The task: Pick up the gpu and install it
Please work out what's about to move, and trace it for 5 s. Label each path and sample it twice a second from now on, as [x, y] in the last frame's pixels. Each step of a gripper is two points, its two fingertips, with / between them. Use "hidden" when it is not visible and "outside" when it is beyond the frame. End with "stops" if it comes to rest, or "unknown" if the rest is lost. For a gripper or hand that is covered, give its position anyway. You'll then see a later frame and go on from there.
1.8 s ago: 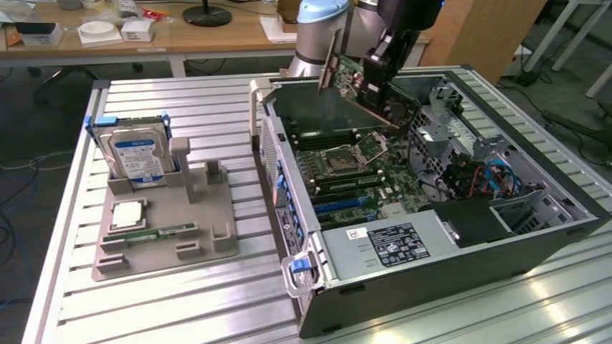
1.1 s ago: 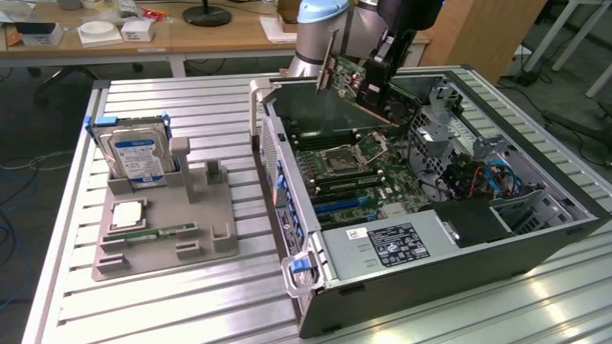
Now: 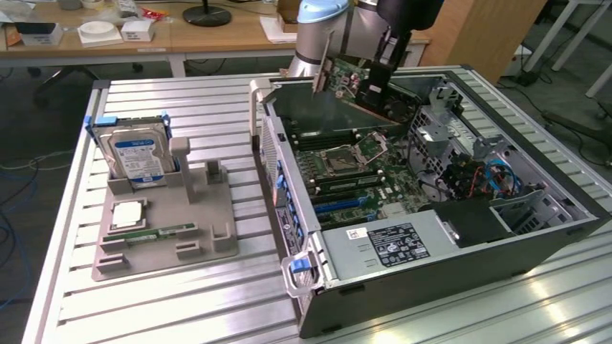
graphics card: [368, 90] [368, 90] [369, 91] [370, 92] [371, 92] [372, 93] [371, 94] [371, 96] [370, 98] [369, 100] [368, 103]

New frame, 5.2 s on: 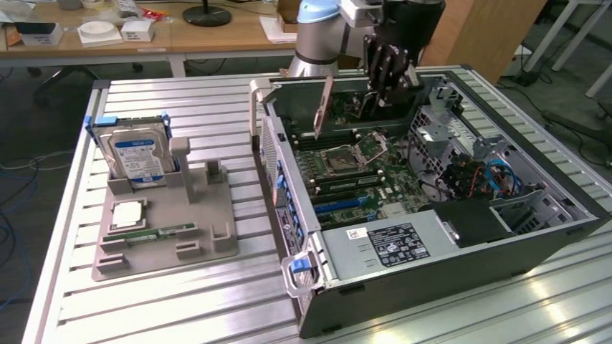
graphics card: [368, 104] [368, 108] [368, 111] [369, 114] [370, 116] [369, 120] [368, 124] [365, 129] [362, 135] [360, 139] [360, 142]
gripper: [370, 108]/[375, 115] [370, 110]/[375, 118] [371, 114]/[375, 121] [372, 117]/[376, 124] [374, 120]/[378, 127] [375, 123]/[379, 130] [371, 127]/[375, 135] [369, 132]/[373, 139] [365, 137]/[369, 144] [362, 141]/[366, 149] [362, 143]/[367, 150]

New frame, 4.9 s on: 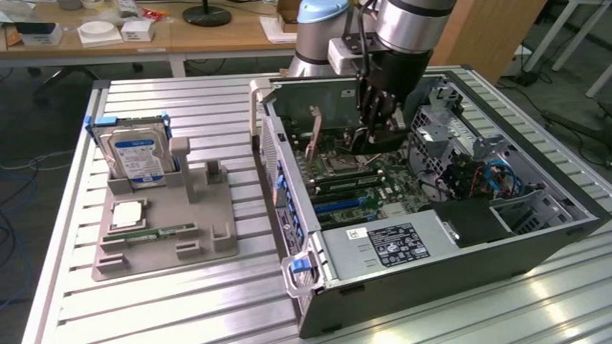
graphics card: [360, 141] [361, 145] [361, 149] [360, 152] [358, 155] [356, 159] [354, 162] [354, 164] [353, 166] [352, 170] [351, 173]
gripper: [362, 142]/[366, 150] [364, 146]/[368, 154] [365, 150]/[369, 158] [362, 154]/[366, 162] [361, 157]/[365, 166] [359, 161]/[363, 169] [357, 165]/[361, 173] [356, 166]/[360, 174] [356, 166]/[360, 174] [355, 170]/[359, 178] [354, 173]/[358, 181]

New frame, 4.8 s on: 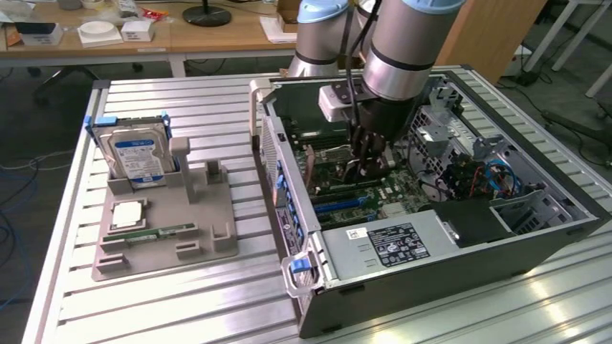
graphics card: [351, 172] [350, 174] [350, 177] [349, 179] [348, 181] [347, 183] [346, 184] [345, 185] stops
gripper: [354, 172]/[358, 180] [353, 175]/[357, 183] [354, 177]/[357, 185] [354, 180]/[358, 188] [352, 181]/[356, 189] [351, 183]/[355, 192] [350, 185]/[353, 193] [348, 186]/[352, 194] stops

